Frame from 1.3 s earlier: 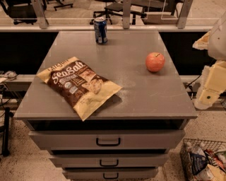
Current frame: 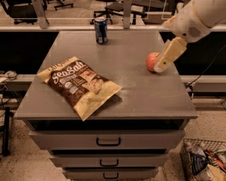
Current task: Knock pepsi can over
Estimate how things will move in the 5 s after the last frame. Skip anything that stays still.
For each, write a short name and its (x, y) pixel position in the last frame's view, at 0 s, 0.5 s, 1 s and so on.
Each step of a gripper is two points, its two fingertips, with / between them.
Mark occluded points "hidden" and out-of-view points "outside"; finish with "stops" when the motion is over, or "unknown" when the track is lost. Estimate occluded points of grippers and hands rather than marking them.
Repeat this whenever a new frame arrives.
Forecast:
blue Pepsi can: (101, 31) (101, 31) (101, 31) (101, 31) (101, 31) (101, 31) (101, 31) (101, 31) (103, 28) (105, 24) (108, 19)
robot gripper: (157, 70)/(163, 25) (145, 60)/(153, 20) (135, 56)/(147, 18) (118, 50)/(135, 20) (108, 46)/(125, 21) (102, 42)/(117, 21) (96, 40)/(110, 22) (93, 37)/(102, 24) (95, 33)/(100, 24) (99, 28)/(102, 20) (102, 22)/(104, 15)

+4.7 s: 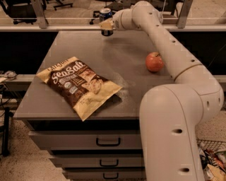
blue Pepsi can: (106, 22) (108, 17) (111, 20) (113, 26) (116, 35) (117, 42) (117, 48) (117, 53) stops
robot gripper: (100, 26)/(102, 19) (102, 22)/(105, 15) (106, 26)/(108, 18) (110, 33)/(111, 24) (115, 41)/(114, 31) (118, 48)/(116, 38) (119, 54)/(116, 43) (119, 59)/(115, 48) (123, 65)/(112, 41) (124, 63)/(116, 33) (128, 58)/(127, 27)

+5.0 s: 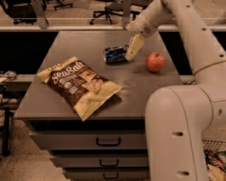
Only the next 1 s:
robot gripper: (128, 58)/(127, 27) (138, 46)/(147, 15) (150, 34)/(168, 3)

